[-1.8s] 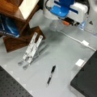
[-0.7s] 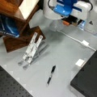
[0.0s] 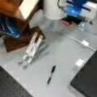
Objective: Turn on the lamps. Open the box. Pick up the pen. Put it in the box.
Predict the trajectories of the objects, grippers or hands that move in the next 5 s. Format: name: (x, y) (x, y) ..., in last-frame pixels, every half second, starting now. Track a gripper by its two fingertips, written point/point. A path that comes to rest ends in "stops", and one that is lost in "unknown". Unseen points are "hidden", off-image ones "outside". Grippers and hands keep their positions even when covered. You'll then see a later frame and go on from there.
gripper: (71, 16)/(83, 21) (80, 19)/(93, 25) (82, 21)/(94, 27) (82, 22)/(94, 28) (82, 23)/(94, 28) (82, 24)/(94, 29) (82, 25)/(93, 30) (85, 28)/(89, 30) (86, 32)/(86, 32) (85, 35)/(85, 35) (85, 38)/(85, 38)

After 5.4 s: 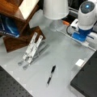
gripper: (84, 40)/(84, 40) (83, 42)/(83, 42) (82, 45)/(82, 45) (83, 43)/(83, 43) (84, 39)/(84, 39) (84, 37)/(84, 37) (86, 31)/(86, 31) (86, 30)/(86, 30) (82, 28)/(91, 32) (81, 27)/(93, 32) (81, 26)/(93, 31)

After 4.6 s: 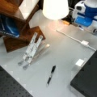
gripper: (81, 27)/(94, 32) (81, 26)/(93, 31) (79, 28)/(93, 33) (75, 33)/(88, 39) (71, 41)/(83, 46) (66, 49)/(77, 53) (63, 58)/(74, 61) (65, 60)/(75, 63) (67, 61)/(77, 62) (71, 62)/(80, 63) (75, 61)/(84, 61)

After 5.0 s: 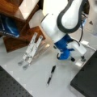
gripper: (75, 61)/(84, 61) (78, 61)/(87, 60) (80, 62)/(88, 60) (81, 62)/(89, 61) (79, 62)/(87, 60) (78, 61)/(86, 60) (78, 62)/(86, 61) (80, 62)/(83, 62) (82, 62)/(82, 61) (82, 61)/(82, 61) (84, 57)/(84, 57)

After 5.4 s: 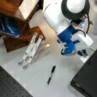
black box lid with white handle: (89, 75) (90, 75) (93, 77) (95, 80) hidden hidden hidden hidden hidden hidden hidden
gripper: (85, 56)/(86, 56) (91, 53)/(92, 53) outside outside outside outside outside outside outside outside outside

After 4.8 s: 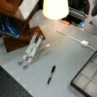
gripper: outside outside outside outside (80, 41)/outside (68, 40)/(84, 43) (55, 47)/(70, 51) (51, 52)/(65, 57) (49, 54)/(63, 58) (48, 58)/(62, 59) (46, 64)/(60, 62)

